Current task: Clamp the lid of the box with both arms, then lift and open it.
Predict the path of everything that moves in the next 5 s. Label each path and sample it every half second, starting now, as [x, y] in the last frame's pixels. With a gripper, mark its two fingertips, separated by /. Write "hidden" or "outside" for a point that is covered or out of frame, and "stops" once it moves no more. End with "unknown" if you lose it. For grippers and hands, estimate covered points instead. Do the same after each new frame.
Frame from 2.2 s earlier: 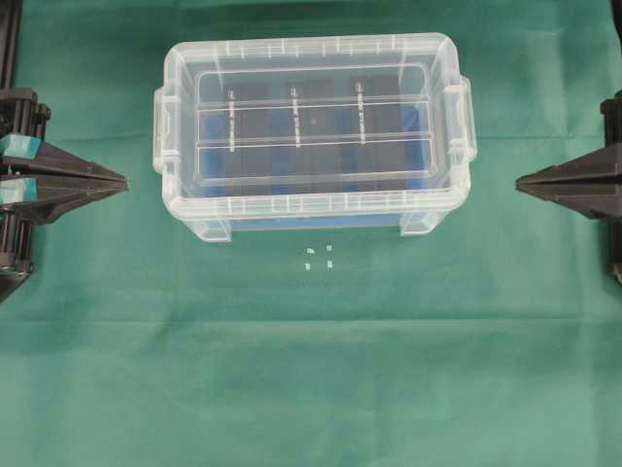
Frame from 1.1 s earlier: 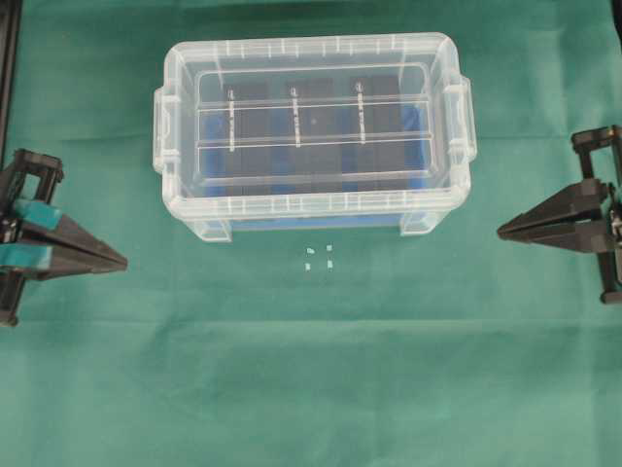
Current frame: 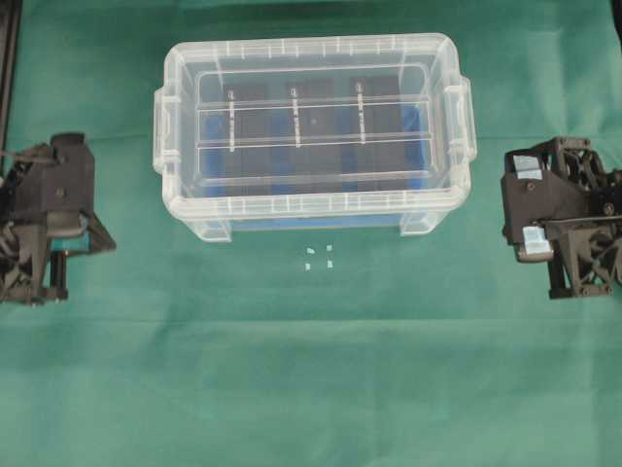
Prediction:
clear plastic box lid: [314, 124] [314, 124] [314, 124] [314, 124] [315, 124] [314, 122] [314, 121] [313, 120] [311, 118] [309, 111] [308, 103]
robot's left gripper: [111, 246]/[111, 247] [106, 191]/[106, 191] [115, 156]/[115, 156] [116, 151]/[116, 151] [131, 145]/[131, 145] [157, 136]/[157, 137] [157, 137]/[157, 137] [157, 136]/[157, 137] [153, 137]/[153, 137] [147, 127]/[147, 128] [144, 120]/[144, 121]
robot's right gripper: [509, 233]/[509, 229] [512, 177]/[512, 173] [514, 123]/[514, 119] [506, 117]/[507, 113] [497, 119]/[497, 115] [468, 117]/[469, 113] [463, 116]/[463, 112] [462, 117]/[463, 113] [461, 114]/[461, 110] [464, 104]/[464, 100] [470, 96]/[470, 91]

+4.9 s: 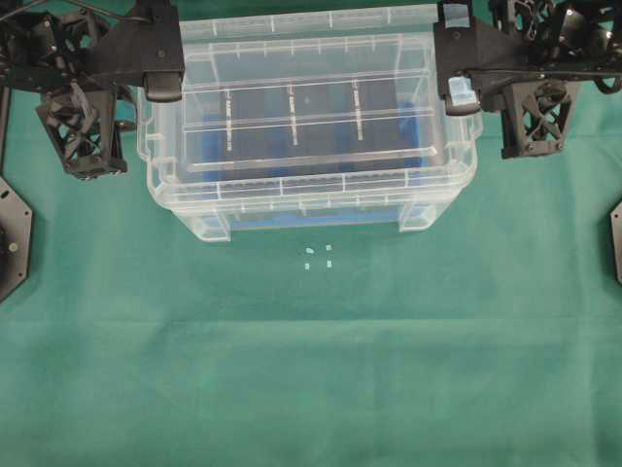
clear plastic box lid: [308, 102] [309, 107] [308, 146] [309, 213] [308, 271] [310, 303] [310, 313] [314, 333] stops
robot's left gripper: [143, 121]/[143, 122] [142, 126]/[142, 127] [139, 163]/[139, 164] [138, 226]/[138, 226] [135, 281]/[135, 281] [135, 308]/[135, 309] [137, 320]/[137, 321] [148, 341]/[148, 341] [164, 344]/[164, 344] [180, 351]/[180, 352] [178, 350]/[178, 351]
robot's right gripper: [468, 96]/[469, 92] [473, 100]/[473, 96] [473, 145]/[473, 141] [478, 199]/[478, 195] [482, 266]/[481, 261] [485, 300]/[485, 295] [484, 304]/[484, 300] [478, 323]/[478, 318] [467, 336]/[466, 332] [458, 336]/[458, 332] [452, 333]/[452, 329]

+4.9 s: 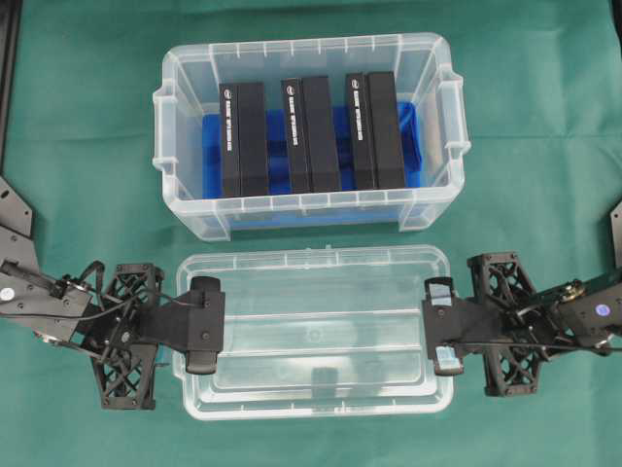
robot's left gripper: [178, 350]/[178, 350] [174, 349]/[174, 349] [142, 340]/[142, 340] [144, 341]/[144, 341] [134, 337]/[134, 338] [138, 314]/[138, 315] [166, 255]/[166, 256] [179, 143]/[179, 144] [149, 70]/[149, 71] [157, 71]/[157, 71] [165, 98]/[165, 99]
robot's right gripper: [452, 333]/[452, 329] [465, 327]/[465, 323] [495, 323]/[496, 320] [491, 321]/[491, 317] [507, 298]/[508, 294] [503, 285]/[504, 281] [485, 229]/[486, 224] [491, 110]/[493, 106] [494, 36]/[496, 31] [483, 45]/[485, 40] [473, 74]/[474, 70]

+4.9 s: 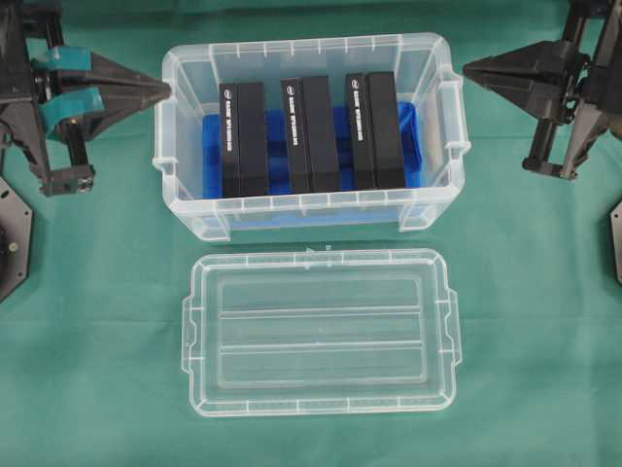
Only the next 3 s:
robot's left gripper: [163, 93]/[163, 94] [170, 119]/[170, 119] [172, 127]/[172, 128] [172, 128]/[172, 129] [172, 140]/[172, 141] [172, 159]/[172, 160] [172, 161]/[172, 162]
robot's right gripper: [474, 71]/[476, 67] [469, 91]/[470, 86] [468, 95]/[469, 90] [468, 95]/[469, 90] [467, 97]/[468, 93] [464, 119]/[464, 115] [464, 120]/[464, 115]

